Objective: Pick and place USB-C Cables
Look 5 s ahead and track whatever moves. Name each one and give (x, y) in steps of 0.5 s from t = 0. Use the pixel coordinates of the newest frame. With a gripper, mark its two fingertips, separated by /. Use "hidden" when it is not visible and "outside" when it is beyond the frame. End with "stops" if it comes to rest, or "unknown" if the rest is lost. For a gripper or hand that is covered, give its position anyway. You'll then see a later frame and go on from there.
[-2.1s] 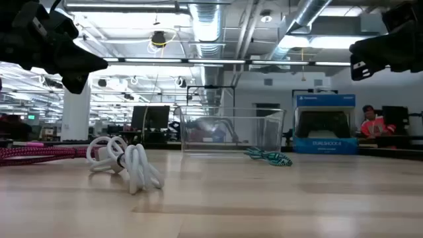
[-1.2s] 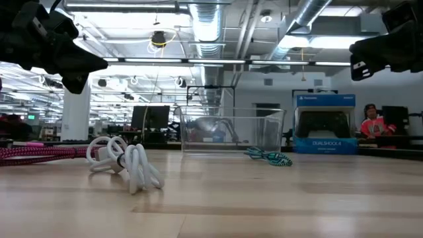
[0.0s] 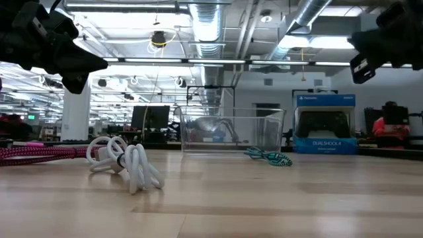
black bundled cable: hidden hidden hidden hidden hidden hidden hidden hidden hidden (403, 167) (354, 133)
robot's left gripper: (106, 65)/(106, 65) (108, 67)/(108, 67) (111, 67)/(111, 67) (113, 64)/(113, 60) (113, 51)/(110, 34) (114, 62)/(112, 47) (114, 65)/(113, 51) (113, 66)/(112, 51) (113, 65)/(112, 50) (117, 62)/(116, 47) (129, 64)/(129, 49)
robot's right gripper: (353, 35)/(347, 40) (342, 20)/(339, 26) (333, 26)/(331, 32) outside/(334, 8) outside outside outside outside outside outside (326, 105)/(326, 105)

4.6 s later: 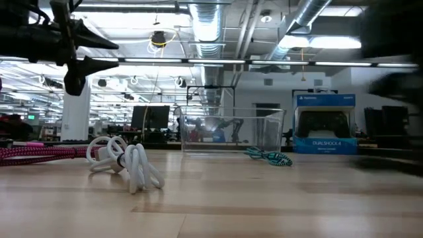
black bundled cable: (403, 167) (341, 124) (273, 79) (224, 47) (208, 33) (204, 30) (207, 44) (223, 75) (236, 103) (238, 124) (238, 139)
robot's left gripper: (119, 64)/(118, 49) (132, 64)/(132, 50) (166, 44)/(165, 30) (201, 13)/outside (205, 18)/(200, 2) (205, 17)/(204, 10) (213, 24)/(214, 23) (204, 65)/(208, 59) (200, 62)/(200, 50) (182, 12)/outside (179, 22)/(178, 10)
robot's right gripper: (409, 168)/(409, 168) (320, 100)/(320, 100) (263, 79)/(263, 80) (211, 37)/(211, 37) (203, 31)/(203, 32) (197, 25)/(198, 26) (200, 39)/(201, 40) (222, 78)/(222, 78) (233, 102)/(233, 102) (236, 133)/(237, 133) (238, 135)/(239, 135)

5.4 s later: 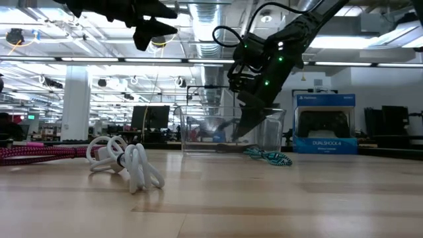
pink braided cable: (45, 155) (45, 155) (45, 155) (45, 155) (45, 155) (45, 155) (45, 155) (45, 155) (70, 114) (100, 63) (131, 12)
robot's left gripper: (177, 31)/(176, 19) (132, 84)/(136, 77) (114, 93)/(117, 83) (109, 89)/(112, 78) (108, 90)/(110, 81) (103, 104)/(106, 97) (88, 151)/(89, 151) (82, 165)/(86, 167) (91, 162)/(92, 162) (159, 43)/(160, 43) outside
robot's right gripper: (237, 134)/(240, 134) (251, 71)/(255, 75) (299, 26)/(299, 37) (361, 4)/(357, 14) (376, 40)/(370, 51) (388, 81)/(376, 92) (381, 71)/(371, 85) (379, 70)/(369, 84) (358, 65)/(353, 79) (263, 16)/(268, 37) outside

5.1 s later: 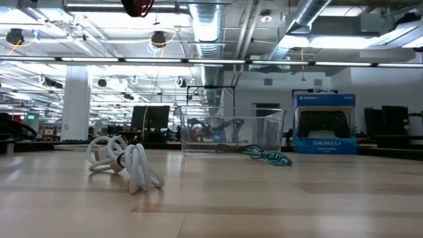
pink braided cable: (137, 2) (161, 2) (184, 2) (190, 5) (197, 7) (213, 19) (236, 36) (251, 65) (248, 105) (248, 121) (248, 130)
robot's left gripper: outside outside outside outside outside outside (172, 11)/outside (166, 20)/(168, 5) (163, 27)/(166, 13) stops
robot's right gripper: outside outside outside outside outside outside (222, 1)/(222, 1) (239, 49)/(239, 49) (231, 92)/(231, 92) (227, 114)/(227, 114) (226, 123)/(226, 123)

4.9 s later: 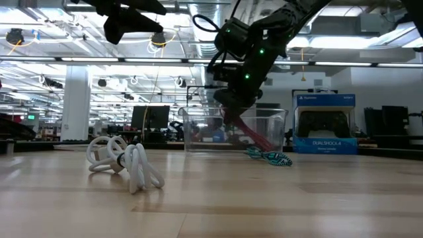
pink braided cable: (248, 130) (248, 130) (248, 130) (245, 137) (242, 144) stops
robot's right gripper: (225, 123)/(226, 122) (226, 123)/(227, 123) (226, 123)/(227, 123) (226, 123)/(227, 122) (225, 124)/(230, 122) (224, 125)/(230, 123) (216, 113)/(222, 112) (203, 84)/(209, 84) (208, 48)/(213, 49) (256, 8)/(259, 11) (303, 17)/(305, 22)

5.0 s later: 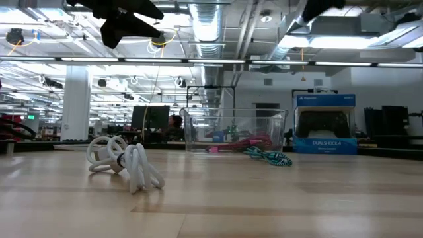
white bundled cable: (126, 163) (126, 163) (126, 163) (126, 163) (126, 163) (128, 164) (143, 165) (147, 164) stops
robot's left gripper: (160, 33)/(162, 18) (158, 36)/(160, 21) (154, 39)/(156, 24) (153, 42)/(155, 28) (126, 55)/(119, 34) (60, 144)/(28, 129) (128, 157)/(106, 153) (160, 152)/(145, 148) (178, 105)/(173, 93) (170, 101)/(173, 81) (159, 109)/(158, 97)
robot's right gripper: (303, 17)/(305, 22) (304, 62)/(306, 67) (285, 125)/(295, 124) (259, 132)/(274, 132) (255, 117)/(268, 123) (260, 114)/(272, 121) stops

